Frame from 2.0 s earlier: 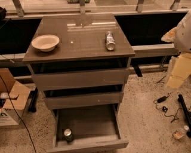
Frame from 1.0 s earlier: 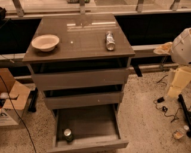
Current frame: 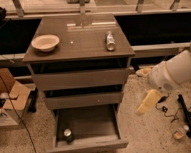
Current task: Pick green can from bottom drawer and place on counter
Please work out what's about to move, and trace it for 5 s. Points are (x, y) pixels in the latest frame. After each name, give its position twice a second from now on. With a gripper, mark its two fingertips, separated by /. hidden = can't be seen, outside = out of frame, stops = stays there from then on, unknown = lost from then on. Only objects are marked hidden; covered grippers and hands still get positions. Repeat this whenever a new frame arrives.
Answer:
robot gripper: (137, 113)/(136, 73) (119, 118)/(124, 82) (109, 120)/(116, 89) (102, 122)/(110, 93) (94, 124)/(104, 98) (90, 128)/(98, 104) (87, 130)/(96, 108) (86, 132)/(95, 111) (84, 132)/(94, 113) (81, 133)/(91, 115) (78, 134)/(88, 117)

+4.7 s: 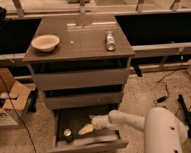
green can: (68, 135) (68, 135) (68, 135) (68, 135) (68, 135) (68, 135) (68, 134) (71, 132) (78, 129) (84, 126) (91, 120)
robot gripper: (79, 133)/(90, 116) (77, 135)/(87, 118) (74, 137)/(83, 120) (69, 140)/(78, 123) (65, 141)/(73, 125) (62, 140)/(68, 127) (63, 137)/(67, 128) (67, 135)/(70, 127) (73, 132)/(76, 124) (79, 130)/(82, 121) (85, 125)/(88, 114)

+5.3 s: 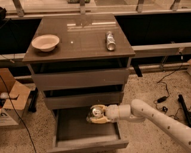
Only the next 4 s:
green can: (95, 114) (97, 98) (97, 83) (96, 70) (94, 53) (91, 40) (87, 33) (87, 35) (87, 39)
robot gripper: (88, 120)/(91, 108) (92, 104)/(93, 91) (92, 90)/(92, 76) (91, 77)/(90, 62) (89, 62)/(87, 47) (88, 51)/(84, 33) (86, 44)/(81, 26) (86, 45)/(82, 28) (85, 46)/(83, 30)

